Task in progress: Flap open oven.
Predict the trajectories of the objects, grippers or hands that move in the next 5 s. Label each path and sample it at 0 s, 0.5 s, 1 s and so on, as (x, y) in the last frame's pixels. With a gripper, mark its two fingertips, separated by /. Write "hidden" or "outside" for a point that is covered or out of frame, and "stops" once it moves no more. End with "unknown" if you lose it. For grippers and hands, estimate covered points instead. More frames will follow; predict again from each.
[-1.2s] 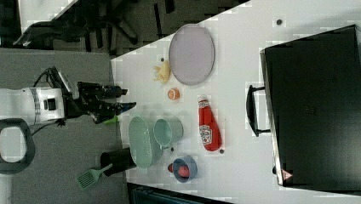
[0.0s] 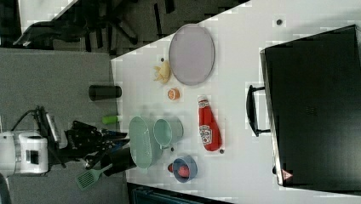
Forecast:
blue oven door with black handle: (267, 111) (267, 111) (267, 111) (267, 111) (267, 111) (267, 111) (264, 110) (260, 109) (254, 108) stops
robot gripper: (129, 140)/(127, 134) (173, 130)/(173, 125) (217, 120)/(218, 116) (241, 115)/(243, 112) (253, 115)/(254, 112) (264, 115)/(264, 112) (261, 113)/(261, 110) (251, 110)/(251, 108) (241, 110)/(241, 108) (244, 114)/(243, 111) (223, 109)/(223, 106)

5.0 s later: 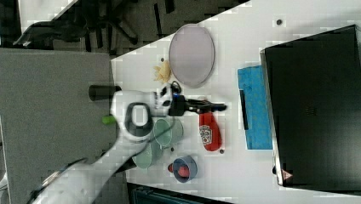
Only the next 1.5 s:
robot gripper: (226, 108)/(226, 105) (190, 119)/(189, 115) (155, 130)/(153, 124) (136, 134)/(133, 128)

